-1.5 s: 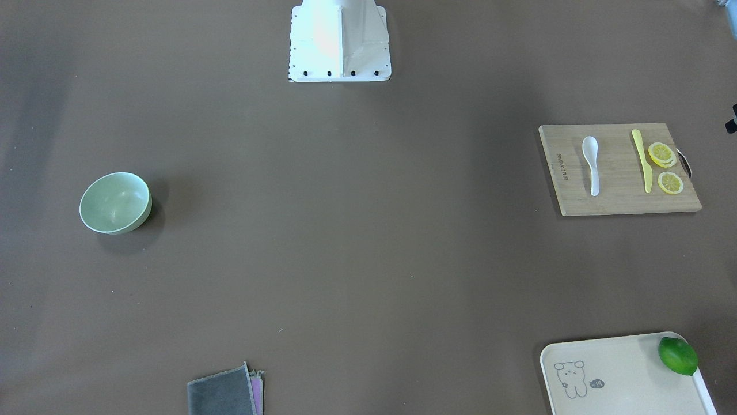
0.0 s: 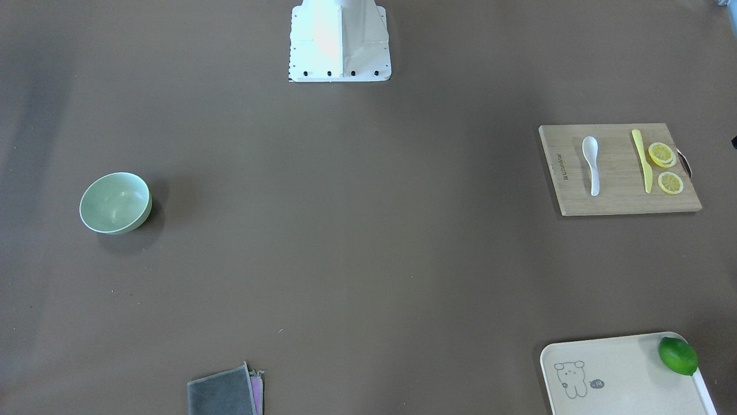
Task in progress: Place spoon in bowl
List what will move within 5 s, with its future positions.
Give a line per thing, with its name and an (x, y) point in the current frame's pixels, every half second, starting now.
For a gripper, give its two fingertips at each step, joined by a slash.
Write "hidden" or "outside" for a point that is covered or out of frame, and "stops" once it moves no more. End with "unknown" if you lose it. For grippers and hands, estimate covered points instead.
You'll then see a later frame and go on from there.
pale green bowl: (115, 203) (115, 203) (115, 203) (115, 203) (115, 203) (116, 203) (118, 203) (136, 202) (197, 195) (298, 173) (336, 163)
robot's left gripper: outside/(736, 148) outside outside outside outside/(735, 184) outside/(734, 184) outside/(732, 184) outside/(722, 184) stops
robot's right gripper: outside outside outside (1, 184)/outside (99, 195)/(60, 194) (110, 204)/(77, 204) (101, 202)/(82, 202) (105, 201)/(102, 201) (177, 204)/(175, 204) (283, 178)/(281, 178) (313, 156)/(311, 156)

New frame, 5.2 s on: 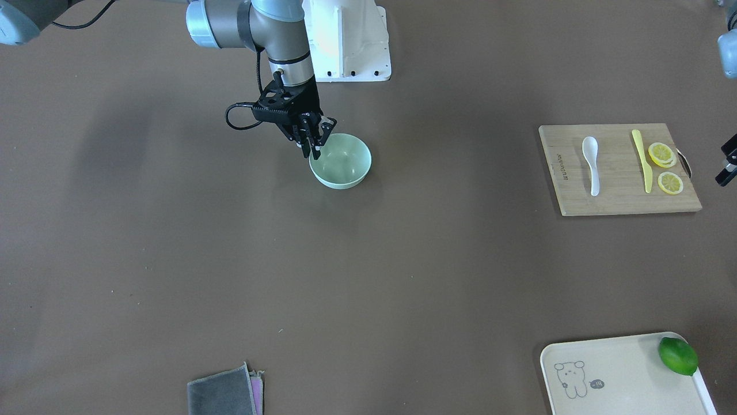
white spoon: (592, 164) (592, 164) (592, 164) (592, 164) (592, 164) (592, 164) (575, 164) (544, 165) (513, 166) (472, 163) (421, 158)
robot's left gripper: outside/(721, 185) outside/(720, 185) (725, 200)/(679, 188) (655, 192)/(616, 184) (624, 178)/(588, 172) (605, 173)/(581, 168) (595, 173)/(583, 171) (589, 172)/(583, 171) (544, 176)/(537, 174) (443, 170)/(437, 168) (351, 143)/(344, 141)
robot's right gripper: (314, 157)/(310, 157) (323, 164)/(290, 159) (260, 191)/(215, 186) (161, 191)/(110, 191) (106, 170)/(53, 173) (101, 170)/(47, 173) (100, 170)/(47, 173) (100, 170)/(47, 173) (92, 170)/(39, 172) (35, 159)/outside outside

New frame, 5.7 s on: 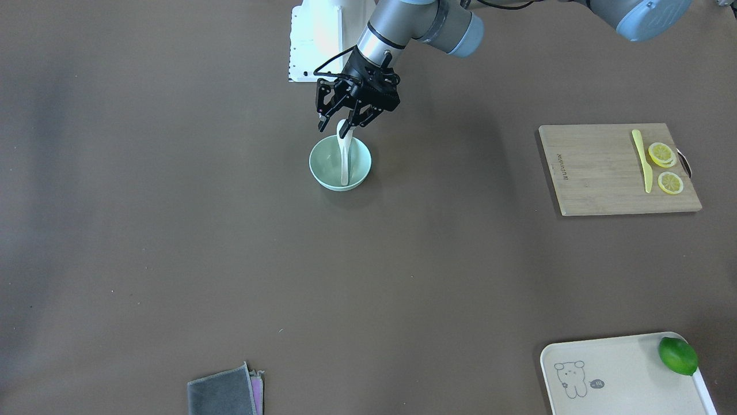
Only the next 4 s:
robot's left gripper: (339, 137)/(320, 131) (362, 154)/(332, 145) (485, 175)/(438, 165) (638, 172)/(585, 164) (734, 152)/(686, 153) (736, 133)/(697, 134) outside outside outside

